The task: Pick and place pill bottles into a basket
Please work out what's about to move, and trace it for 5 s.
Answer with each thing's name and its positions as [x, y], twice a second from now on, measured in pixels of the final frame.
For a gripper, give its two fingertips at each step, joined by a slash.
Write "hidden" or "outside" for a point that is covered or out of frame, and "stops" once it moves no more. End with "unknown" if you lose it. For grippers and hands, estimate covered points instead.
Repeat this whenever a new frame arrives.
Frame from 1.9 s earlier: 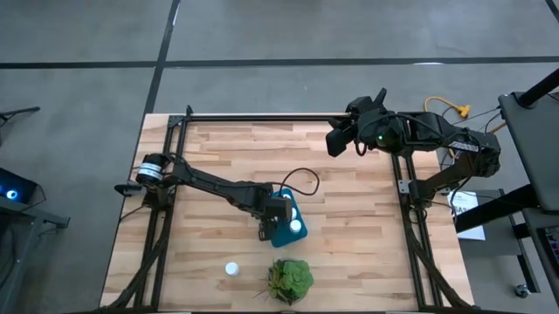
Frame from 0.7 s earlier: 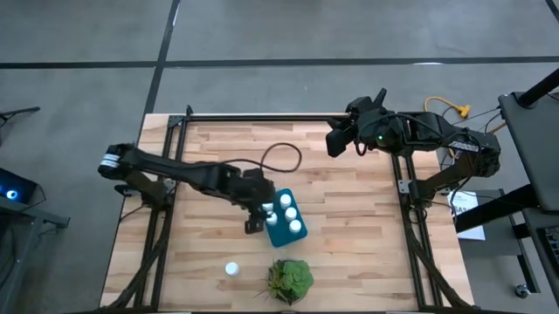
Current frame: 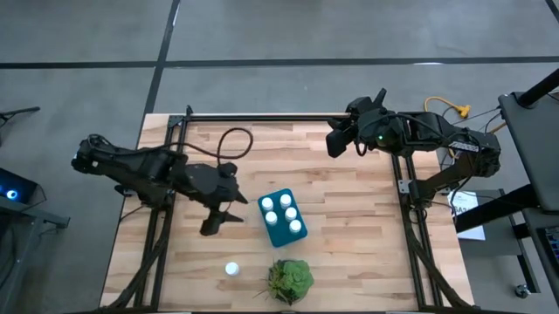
robot's left gripper: [247, 204]/[243, 220] [235, 218]/[229, 235] [221, 242]/[213, 258] [216, 257]/[209, 273] [234, 260]/[226, 275] [236, 265]/[229, 279] [235, 263]/[229, 278] [236, 264]/[231, 278] [235, 263]/[230, 276] [235, 263]/[231, 276] [231, 261]/[227, 270]

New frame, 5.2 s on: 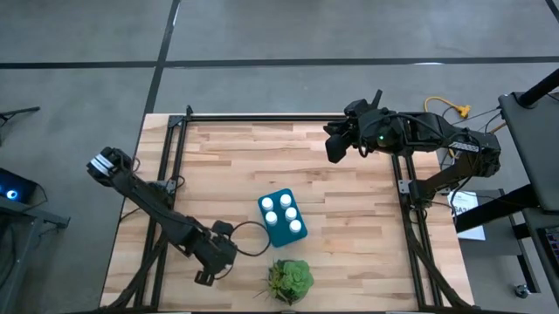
white pill bottle: [227, 261] [233, 242] [249, 228] [264, 224] [273, 226] [275, 225] [278, 225] [280, 226] [282, 228] stops
robot's left gripper: [229, 258]/[226, 267] [234, 238]/[233, 247] [249, 218]/[249, 228] [266, 219]/[264, 228] [276, 216]/[274, 225] [281, 210]/[278, 219] [282, 219]/[279, 227] [281, 222]/[279, 230] [281, 224]/[280, 232] stops

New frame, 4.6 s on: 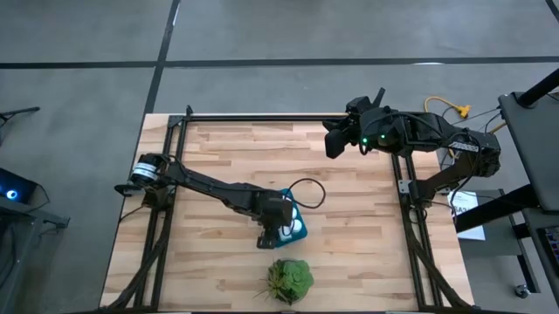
robot's left gripper: [281, 221]/[279, 236] [281, 221]/[279, 236] [280, 224]/[278, 239] [277, 224]/[276, 238] [286, 223]/[288, 238] [283, 224]/[294, 232] [284, 221]/[295, 223] [312, 241]/[319, 245] [318, 235]/[325, 240] [280, 217]/[291, 220] [282, 230]/[293, 232]
robot's right gripper: [324, 123]/[327, 121] [324, 123]/[327, 120] [324, 122]/[327, 120] [324, 122]/[327, 120] [324, 122]/[327, 120] [333, 114]/[336, 111] [356, 104]/[359, 100] [357, 108]/[359, 104] stops

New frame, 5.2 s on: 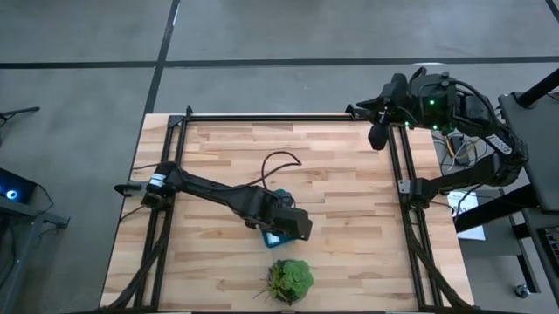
robot's left gripper: [284, 229]/[295, 231] [289, 235]/[300, 238] [284, 234]/[295, 237] [276, 235]/[287, 235] [271, 230]/[283, 229] [269, 232]/[280, 230] [267, 235]/[277, 233] [264, 237]/[275, 235] [268, 239]/[278, 237] [270, 236]/[280, 234] [272, 235]/[279, 233]

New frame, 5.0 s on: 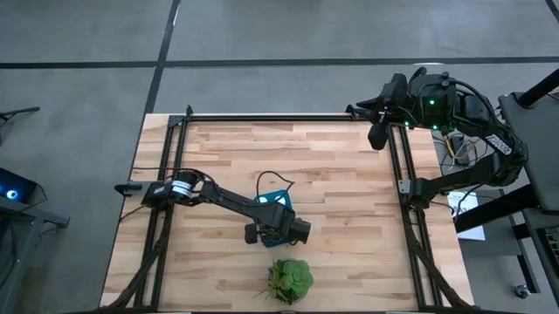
white pill bottle: hidden hidden hidden [280, 210] [282, 192] [282, 176] [276, 188] [269, 200] [266, 207] stops
robot's left gripper: [272, 235]/[279, 233] [272, 234]/[278, 233] [273, 233]/[279, 232] [276, 228]/[282, 227] [278, 207]/[285, 208] [278, 172]/[284, 176] [274, 172]/[279, 178] [266, 197]/[268, 204] [260, 208]/[261, 215] stops
robot's right gripper: [354, 110]/[356, 105] [354, 110]/[356, 105] [354, 110]/[356, 105] [354, 110]/[356, 105] [354, 109]/[356, 105] [353, 109]/[355, 105] [348, 103]/[350, 99] [340, 137]/[338, 132] [324, 183]/[311, 167] [304, 200]/[291, 180] [284, 205]/[273, 186]

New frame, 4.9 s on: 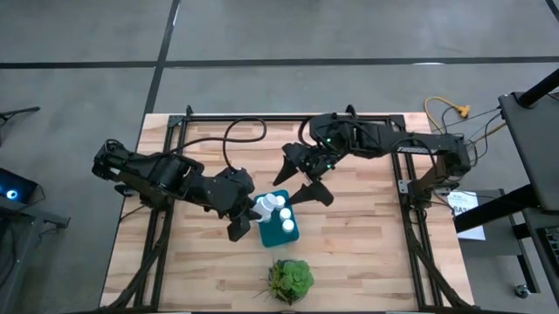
white pill bottle: [265, 208] [265, 208] [268, 209] [272, 208] [273, 208] [273, 208] [274, 209] [278, 210] [285, 211] [284, 209] [280, 204]
robot's left gripper: [258, 208]/[260, 214] [257, 209]/[260, 215] [260, 209]/[262, 216] [264, 210]/[266, 216] [264, 210]/[266, 216] [264, 211]/[266, 217] [264, 215]/[266, 222] [263, 215]/[264, 223] [251, 219]/[253, 227] [251, 219]/[253, 227] [241, 215]/[242, 223]
robot's right gripper: [286, 204]/[275, 185] [279, 206]/[268, 187] [278, 209]/[267, 190] [276, 214]/[266, 196] [277, 216]/[267, 198] [273, 215]/[268, 207] [276, 218]/[271, 210] [281, 216]/[275, 208] [289, 217]/[283, 209] [288, 215]/[282, 207] [286, 213]/[280, 205]

